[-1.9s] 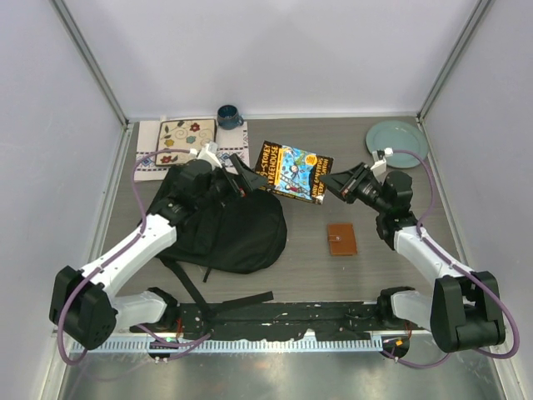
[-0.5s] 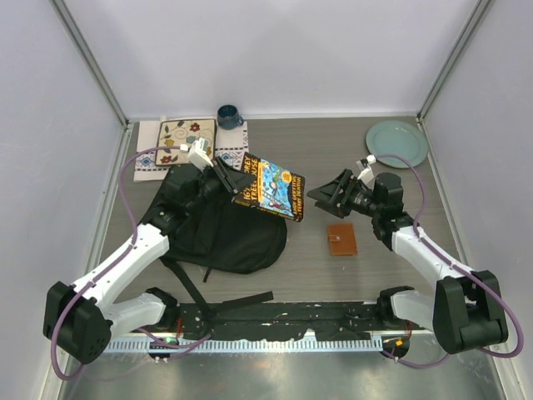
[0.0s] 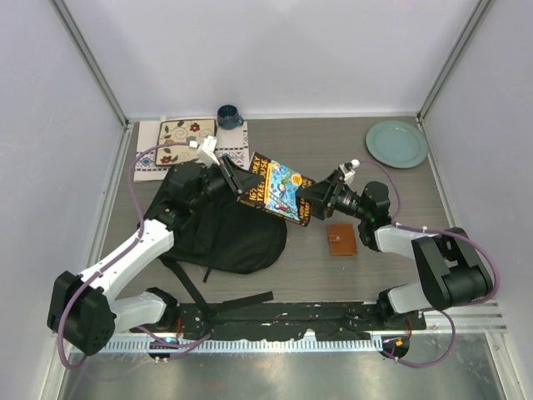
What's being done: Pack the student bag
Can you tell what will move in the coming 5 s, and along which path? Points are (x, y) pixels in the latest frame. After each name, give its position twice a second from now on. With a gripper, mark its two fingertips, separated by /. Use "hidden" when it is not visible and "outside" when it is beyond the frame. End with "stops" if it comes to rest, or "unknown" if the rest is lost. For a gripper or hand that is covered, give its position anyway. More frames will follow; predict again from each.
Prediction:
colorful paperback book: (277, 189) (281, 199) (312, 194) (343, 192) (355, 197) (352, 198) (350, 200) (338, 203) (315, 208) (289, 217) (263, 229)
robot's left gripper: (260, 178)/(263, 177) (252, 187)/(265, 182) (235, 196)/(258, 190) (269, 211)/(294, 215) (276, 225)/(293, 230) (279, 228)/(285, 230) (280, 228)/(280, 228) (276, 216)/(276, 216) (245, 185)/(245, 185) stops
robot's right gripper: (296, 193)/(297, 204) (293, 201)/(293, 205) (318, 182)/(320, 184) (356, 198)/(360, 201) (358, 200)/(362, 202) (355, 201)/(359, 203) (354, 202)/(358, 205) (349, 203)/(353, 206) (324, 207)/(327, 209) (299, 218)/(301, 220) (272, 229)/(275, 230)

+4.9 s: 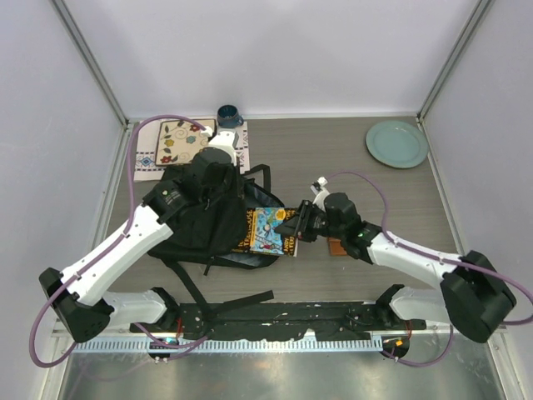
colorful paperback book: (266, 231) (242, 219) hidden hidden hidden hidden hidden hidden hidden hidden hidden
robot's left gripper: (243, 183)/(243, 183) (239, 182)/(239, 182) (239, 184)/(239, 184) (237, 188)/(237, 188) (238, 189)/(238, 189) (239, 189)/(239, 189) (242, 193)/(242, 193) (262, 209)/(262, 209) (248, 218)/(273, 218) (211, 221)/(240, 216) (200, 243)/(228, 234)
robot's right gripper: (276, 230)/(279, 231) (244, 218)/(247, 219) (215, 215)/(218, 217) (213, 216)/(224, 221) (226, 224)/(234, 228) (209, 220)/(212, 221) (246, 210)/(260, 212) (292, 199)/(311, 205) (286, 203)/(303, 208) (260, 205)/(273, 209) (285, 212)/(285, 212)

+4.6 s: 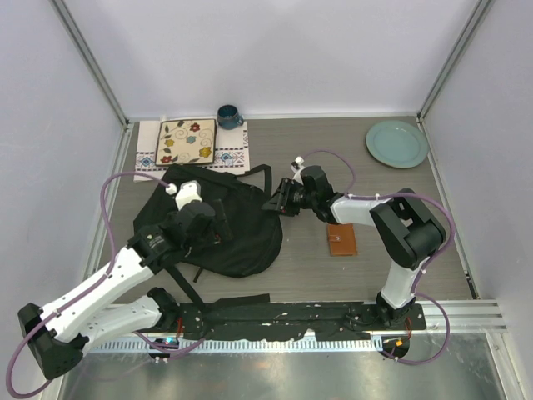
black backpack: (212, 222) (223, 221) (234, 221) (245, 221) (247, 213) (247, 213) (247, 212) (247, 211) (251, 212) (256, 213) (259, 214)
robot's left gripper: (202, 235)/(231, 228) (203, 242)/(231, 234) (208, 252)/(234, 241) (203, 243)/(226, 230) (207, 229)/(231, 221) (203, 240)/(226, 230) (225, 269)/(246, 259) (232, 263)/(251, 253) (225, 246)/(241, 240) (211, 232)/(236, 225) (200, 246)/(225, 236)
robot's right gripper: (264, 207)/(268, 209) (302, 220)/(303, 220) (306, 245)/(306, 245) (287, 244)/(298, 249) (301, 194)/(319, 201) (283, 196)/(300, 201) (281, 188)/(297, 193) (277, 190)/(289, 194) (297, 203)/(298, 203) (295, 217)/(299, 220) (292, 217)/(302, 222)

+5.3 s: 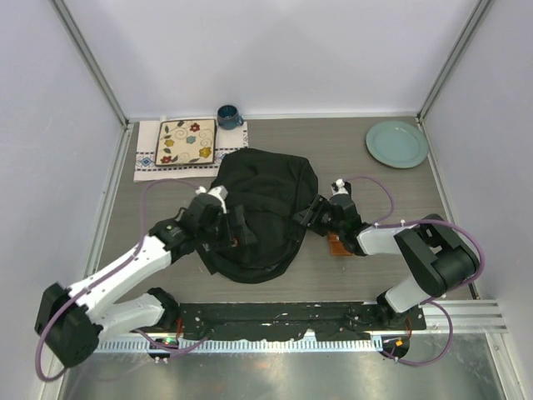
robot's left gripper: (232, 245)/(256, 240) (245, 250)/(268, 245) (245, 248)/(269, 243) (236, 253)/(256, 250) (260, 230)/(284, 224) (284, 238)/(299, 224) (281, 248)/(292, 234) (280, 251)/(287, 242) (284, 251)/(285, 249) (288, 247)/(288, 247) (295, 245)/(295, 245)
robot's right gripper: (292, 217)/(302, 223) (292, 218)/(301, 224) (292, 218)/(301, 224) (293, 219)/(299, 223) (293, 220)/(299, 224) (293, 221)/(299, 225) (292, 225)/(298, 228) (290, 228)/(295, 230) (292, 229)/(296, 230) (294, 226)/(297, 227) (296, 216)/(299, 217)

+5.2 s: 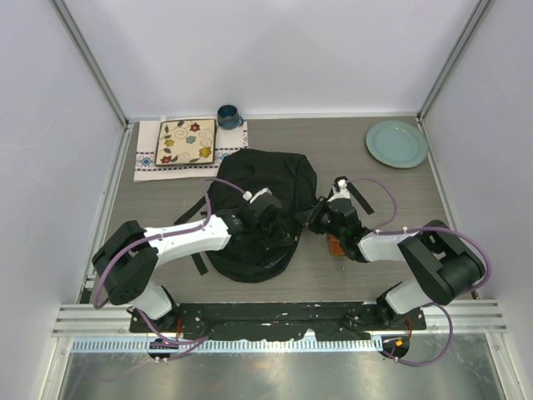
black backpack: (260, 213) (260, 213) (263, 213) (272, 205) stops
robot's left gripper: (293, 244)/(293, 244) (289, 249)/(289, 249) (280, 256)/(280, 256) (270, 273)/(278, 265) (291, 228)/(313, 223) (291, 229)/(310, 231) (303, 224)/(318, 225) (313, 224)/(314, 224) (311, 229)/(311, 229) (299, 231)/(299, 231) (297, 237)/(297, 237)
robot's right gripper: (296, 214)/(298, 215) (294, 214)/(296, 215) (298, 216)/(299, 217) (310, 204)/(311, 204) (311, 205)/(312, 206) (312, 205)/(313, 206) (312, 205)/(313, 206) (312, 205)/(313, 206) (314, 205)/(315, 206) (311, 203)/(312, 203) (308, 203)/(309, 204)

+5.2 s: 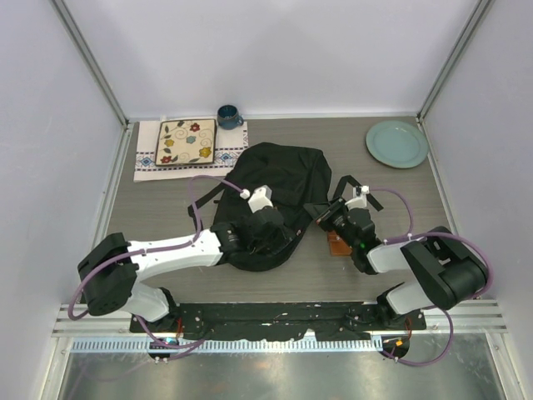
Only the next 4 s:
robot's left gripper: (293, 236)/(293, 236) (285, 244)/(285, 244) (274, 255)/(274, 255) (272, 256)/(272, 256) (258, 242)/(258, 242) (259, 243)/(259, 243) (258, 245)/(258, 245) (258, 247)/(258, 247) (256, 253)/(256, 253)
robot's right gripper: (307, 204)/(308, 205) (313, 202)/(324, 208) (302, 225)/(313, 232) (284, 241)/(292, 247) (285, 234)/(285, 235) (286, 234)/(286, 234) (286, 233)/(287, 233) (291, 234)/(291, 234) (296, 230)/(306, 236)

